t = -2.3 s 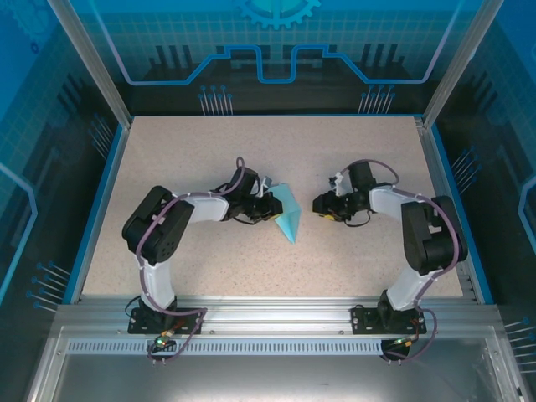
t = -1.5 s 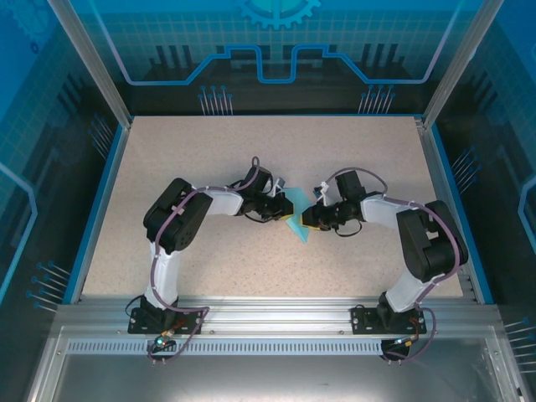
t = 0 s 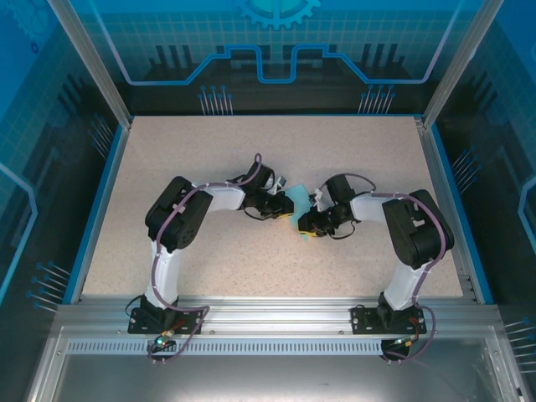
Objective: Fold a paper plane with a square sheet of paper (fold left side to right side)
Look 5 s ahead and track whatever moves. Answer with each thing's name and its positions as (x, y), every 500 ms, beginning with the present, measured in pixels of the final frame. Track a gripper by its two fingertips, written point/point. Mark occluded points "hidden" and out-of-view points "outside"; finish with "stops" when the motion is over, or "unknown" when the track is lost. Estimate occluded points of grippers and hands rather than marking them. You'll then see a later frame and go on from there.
light blue folded paper: (301, 209) (301, 209) (301, 209) (301, 209) (301, 210) (304, 214) (306, 216) stops
robot's right gripper: (297, 230)/(301, 232) (315, 199)/(324, 203) (307, 210)/(314, 214) (304, 216)/(306, 217) (305, 218)/(307, 219) (305, 225)/(307, 226) (304, 229)/(310, 232) (307, 218)/(312, 223) (313, 203)/(318, 207) (315, 204)/(315, 204) (318, 207)/(318, 207)

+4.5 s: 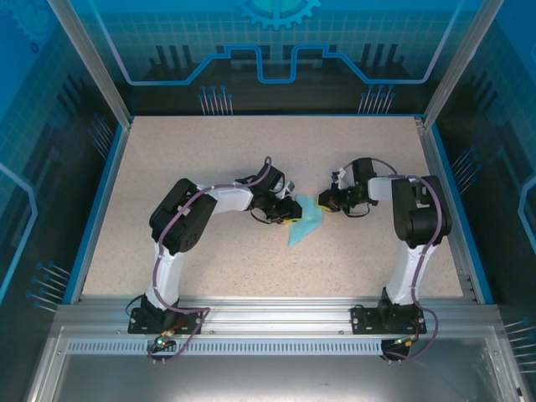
light blue folded paper: (306, 218) (307, 219) (307, 220) (306, 221) (305, 222) (302, 220) (300, 218) (297, 215) (294, 214) stops
robot's left gripper: (295, 220)/(301, 219) (286, 207)/(299, 206) (300, 232)/(317, 240) (297, 230)/(314, 241) (297, 232)/(308, 240) (296, 234)/(304, 240) (292, 235)/(296, 238) (290, 233)/(293, 234) (294, 232)/(296, 231) stops
robot's right gripper: (316, 205)/(316, 205) (318, 207)/(318, 207) (318, 208)/(318, 208) (317, 209)/(317, 209) (317, 209)/(317, 209) (317, 209)/(317, 209) (317, 204)/(320, 205) (326, 206)/(332, 209) (305, 217)/(310, 219) (299, 213)/(301, 214) (296, 210)/(298, 212)

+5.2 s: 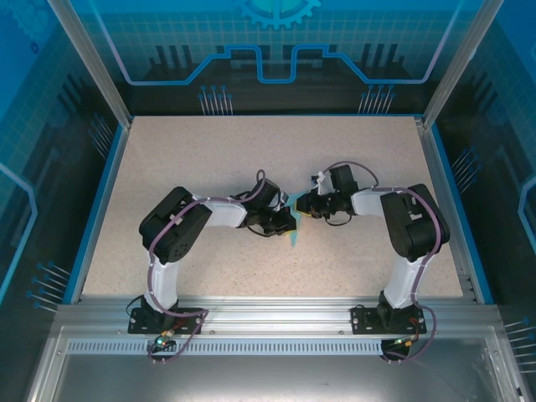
robot's left gripper: (295, 230)/(295, 229) (295, 229)/(295, 229) (295, 229)/(295, 229) (295, 229)/(295, 229) (290, 231)/(293, 229) (277, 218)/(284, 213) (281, 216)/(286, 213) (284, 213)/(289, 210) (287, 213)/(287, 213) stops
robot's right gripper: (294, 208)/(297, 210) (296, 206)/(299, 207) (295, 208)/(298, 209) (292, 208)/(294, 209) (291, 208)/(293, 210) (291, 208)/(293, 210) (291, 209)/(293, 210) (291, 209)/(293, 210) (290, 209)/(292, 210) (291, 204)/(294, 206) (284, 228)/(286, 230)

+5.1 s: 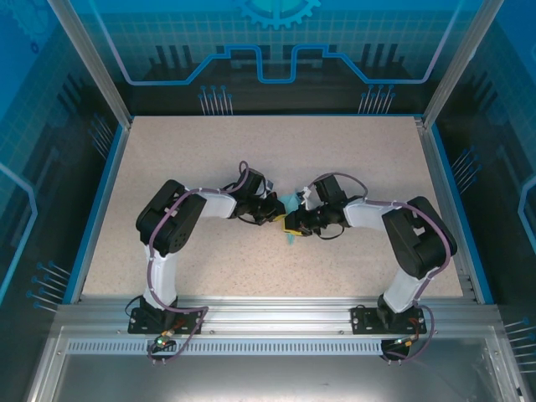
robot's right gripper: (282, 229)/(285, 230) (282, 234)/(285, 235) (283, 236)/(286, 237) (284, 238)/(287, 239) (287, 242)/(289, 243) (293, 251)/(295, 252) (295, 200)/(296, 200) (288, 204)/(289, 205) (288, 203)/(289, 204) (292, 191)/(294, 192) (299, 180)/(301, 180)

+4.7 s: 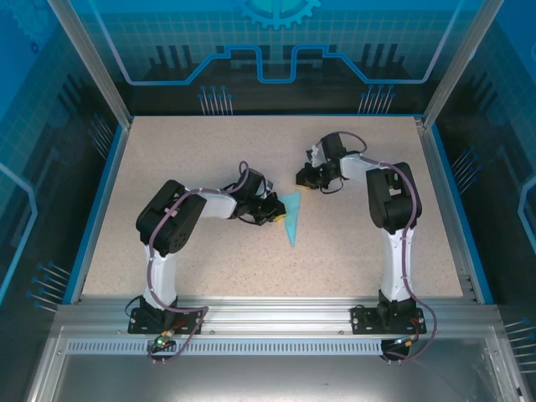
robot's left gripper: (284, 215)/(285, 215) (284, 215)/(285, 215) (284, 214)/(284, 214) (279, 214)/(282, 212) (292, 231)/(295, 230) (292, 236)/(292, 235) stops
robot's right gripper: (296, 184)/(297, 184) (294, 197)/(295, 198) (289, 210)/(291, 210) (288, 210)/(289, 211) (288, 210)/(289, 211) (294, 206)/(294, 206) (295, 225)/(295, 225) (293, 224)/(293, 224) (291, 220)/(291, 220) (291, 218)/(291, 218) (298, 195)/(298, 195)

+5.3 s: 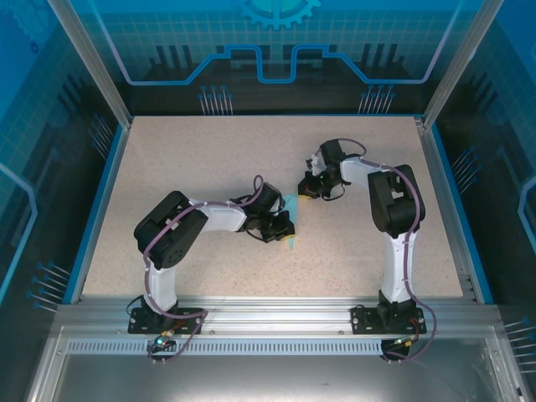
light blue folded paper: (289, 214) (295, 225) (296, 229) (296, 229) (293, 225) (291, 222) (298, 225) (300, 224) (300, 223) (298, 209) (303, 178)
robot's left gripper: (293, 236)/(293, 236) (298, 251)/(298, 251) (298, 238)/(308, 236) (259, 219)/(276, 217) (248, 221)/(267, 219) (235, 218)/(256, 215) (230, 218)/(252, 214) (222, 221)/(252, 215) stops
robot's right gripper: (298, 195)/(298, 195) (298, 195)/(298, 195) (321, 165)/(332, 167) (302, 220)/(320, 223) (301, 231)/(302, 231) (290, 218)/(290, 218) (309, 223)/(318, 224) (294, 234)/(310, 232) (295, 234)/(304, 233) (298, 218)/(298, 218) (302, 187)/(302, 187)

